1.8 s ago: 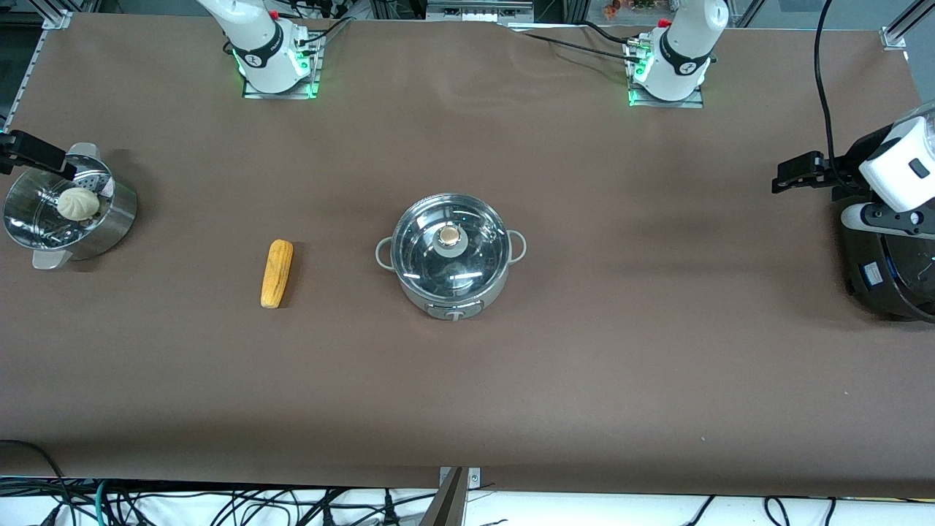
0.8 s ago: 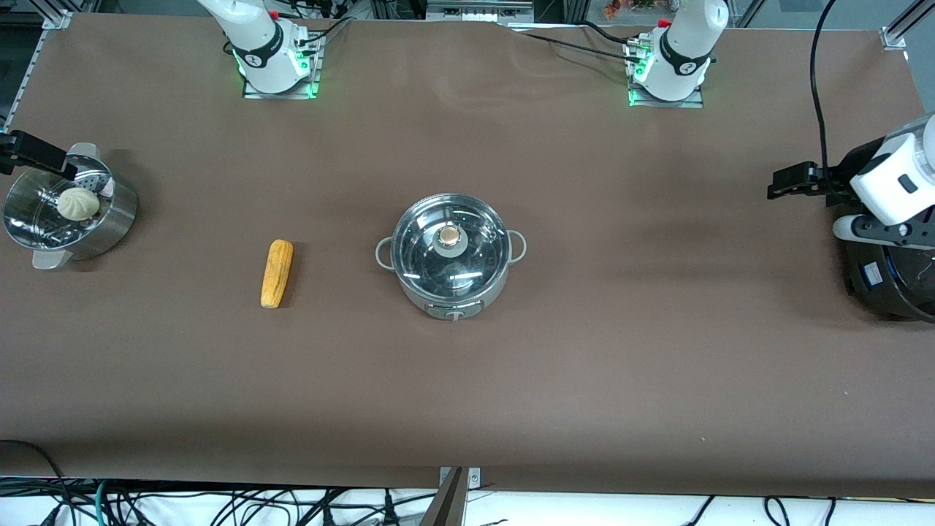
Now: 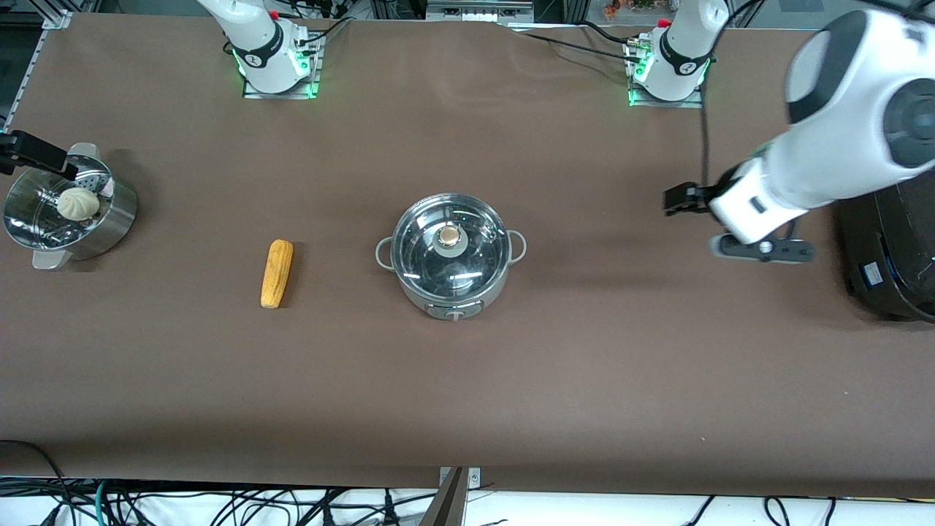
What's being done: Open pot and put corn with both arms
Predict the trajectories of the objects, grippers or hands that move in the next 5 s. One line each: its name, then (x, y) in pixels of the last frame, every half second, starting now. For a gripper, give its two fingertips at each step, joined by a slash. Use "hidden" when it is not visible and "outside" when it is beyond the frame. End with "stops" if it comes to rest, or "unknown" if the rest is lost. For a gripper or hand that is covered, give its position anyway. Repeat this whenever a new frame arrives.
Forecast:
yellow corn cob: (276, 273) (276, 273) (276, 273) (276, 273) (276, 273) (276, 273) (276, 273) (277, 273) (272, 273) (255, 274) (244, 279)
robot's left gripper: (668, 210)/(720, 215) (529, 223)/(579, 224) (445, 217)/(490, 219) (422, 219)/(466, 220) (429, 233)/(472, 235) (434, 243)/(478, 244) (432, 241)/(475, 242) (428, 237)/(470, 236) (433, 238)/(467, 238) stops
robot's right gripper: (16, 169)/(74, 175) (17, 169)/(74, 175) (42, 179)/(97, 183) (115, 214)/(163, 217) (171, 258)/(215, 266) (222, 274)/(262, 285) (250, 273)/(286, 284) (266, 260)/(293, 267) (272, 259)/(286, 262) (252, 261)/(266, 265) (236, 268)/(250, 271)

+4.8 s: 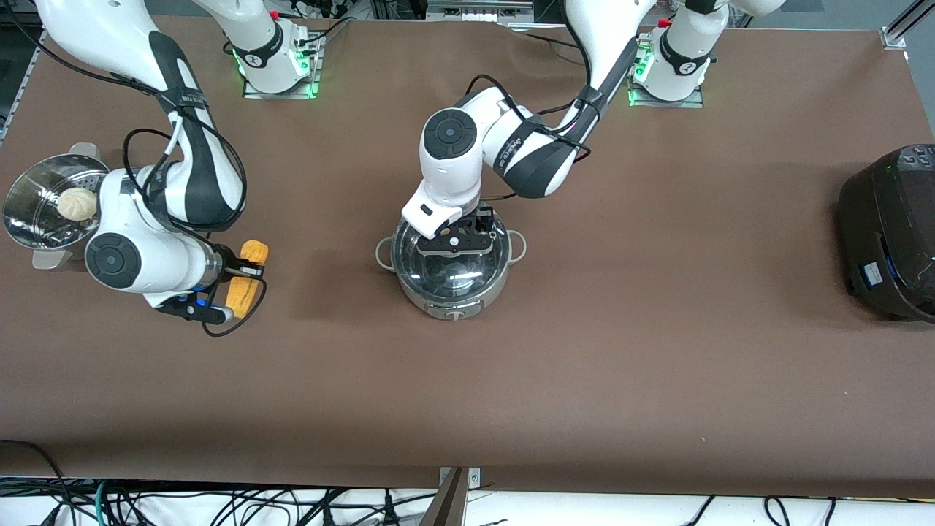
yellow corn cob: (247, 278) (241, 281) (240, 282) (240, 282) (240, 282) (240, 282) (241, 282) (244, 281) (250, 279) (290, 274) (375, 252)
glass pot lid with knob: (451, 245) (451, 245) (451, 245) (451, 245) (451, 245) (451, 245) (451, 245) (456, 241) (501, 261) (577, 281) (636, 291)
robot's left gripper: (435, 235)/(472, 234) (432, 234)/(470, 233) (433, 234)/(470, 233) (434, 235)/(470, 233) (437, 236)/(467, 234) (438, 235)/(461, 234) (438, 235)/(461, 233) (443, 227)/(467, 225) (486, 243)/(511, 243) (564, 267)/(590, 272) (633, 279)/(658, 286)
robot's right gripper: (243, 265)/(257, 268) (236, 268)/(250, 271) (237, 268)/(251, 271) (237, 267)/(251, 270) (237, 267)/(251, 270) (238, 267)/(252, 270) (238, 267)/(252, 270) (240, 266)/(255, 270) (245, 266)/(260, 269) (275, 263)/(290, 266) (375, 235)/(389, 237)

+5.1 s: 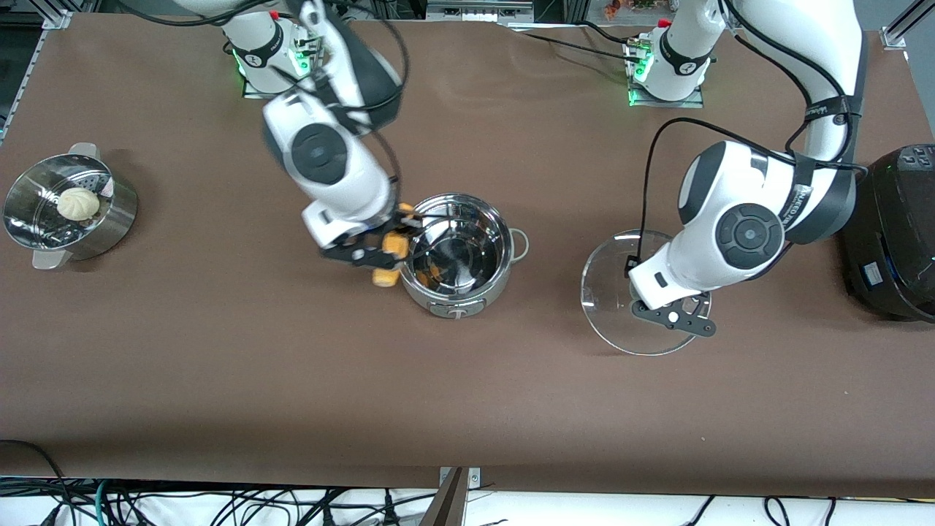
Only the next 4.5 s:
yellow corn cob: (393, 247) (444, 244) (450, 253) stops
glass pot lid with knob: (646, 292) (687, 292) (697, 286) (704, 282) (699, 284) (694, 285) stops
robot's left gripper: (638, 279)/(663, 287) (682, 279)/(705, 288) (692, 274)/(714, 283) (702, 270)/(723, 278) (695, 266)/(723, 277) (712, 254)/(745, 264) (759, 208)/(813, 210) (794, 173)/(856, 178) (790, 147)/(851, 156) (791, 146)/(852, 155)
robot's right gripper: (393, 232)/(406, 235) (441, 233)/(453, 235) (446, 242)/(458, 244) (441, 242)/(472, 246) (405, 226)/(449, 235) (290, 216)/(341, 223) (137, 207)/(190, 211) (74, 180)/(127, 185) (58, 171)/(115, 175) (52, 178)/(109, 182)

